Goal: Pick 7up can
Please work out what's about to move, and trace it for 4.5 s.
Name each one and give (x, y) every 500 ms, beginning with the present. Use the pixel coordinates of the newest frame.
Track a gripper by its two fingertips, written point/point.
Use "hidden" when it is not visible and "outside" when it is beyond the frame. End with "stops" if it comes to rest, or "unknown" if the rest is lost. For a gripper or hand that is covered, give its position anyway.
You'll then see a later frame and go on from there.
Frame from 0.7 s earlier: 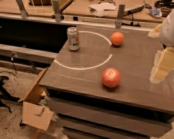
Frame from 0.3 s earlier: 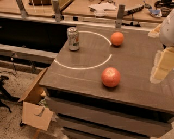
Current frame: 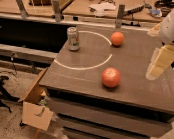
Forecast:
robot gripper: (149, 77)/(148, 33) (135, 63)/(144, 28) (124, 53)/(139, 23) (114, 48)/(130, 21) (102, 49)/(118, 26) (89, 48)/(108, 28) (79, 47)/(98, 27) (71, 45)/(90, 27) (69, 41)/(82, 29) (68, 38)/(77, 31)

